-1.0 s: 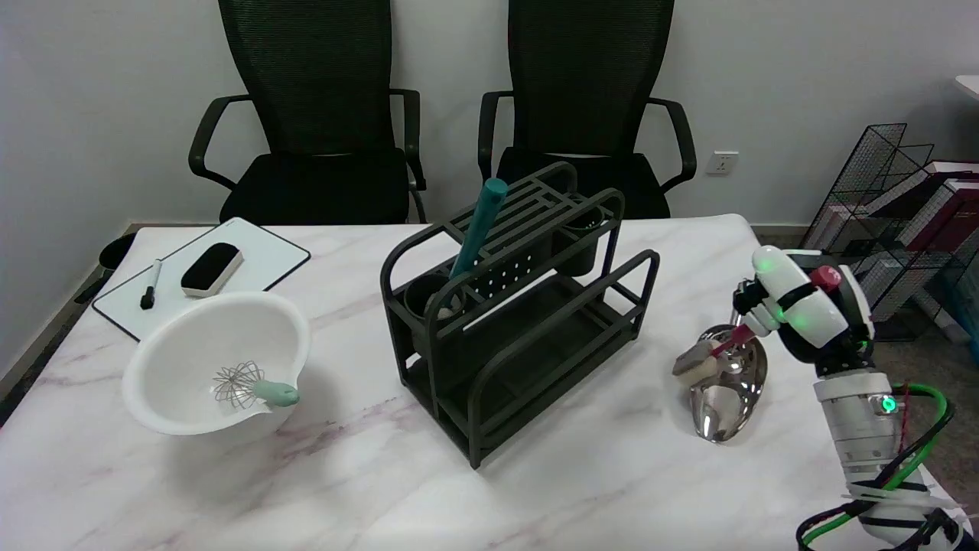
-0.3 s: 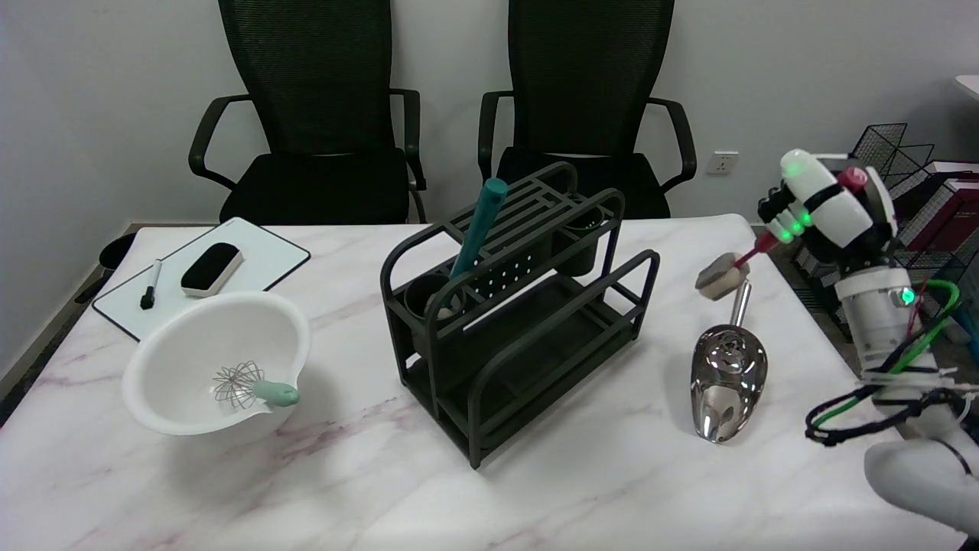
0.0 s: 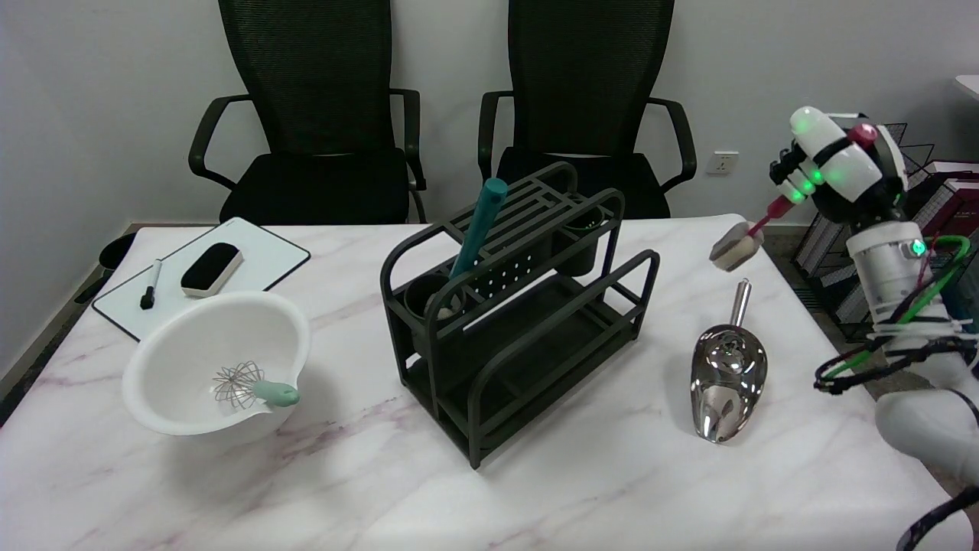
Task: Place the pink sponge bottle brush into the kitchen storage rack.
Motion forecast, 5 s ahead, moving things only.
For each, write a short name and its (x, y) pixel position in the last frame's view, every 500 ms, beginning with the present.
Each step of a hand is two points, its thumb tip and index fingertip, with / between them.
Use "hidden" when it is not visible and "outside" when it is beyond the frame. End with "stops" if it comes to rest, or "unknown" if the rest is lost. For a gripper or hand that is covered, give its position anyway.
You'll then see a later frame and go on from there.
pink sponge bottle brush: (791, 197) (754, 139) (707, 100) (655, 83) (624, 93) (613, 103) (621, 113) (621, 127) (614, 133) (607, 138) (600, 144)
white five-fingered robot hand: (800, 115)/(825, 159) (760, 47)/(785, 93) (711, 6)/(742, 52) (656, 0)/(688, 28) (609, 0)/(649, 37) (595, 9)/(641, 47) (604, 20)/(642, 60) (603, 34)/(647, 73) (595, 41)/(639, 79) (587, 48)/(631, 85) (580, 55)/(623, 90)

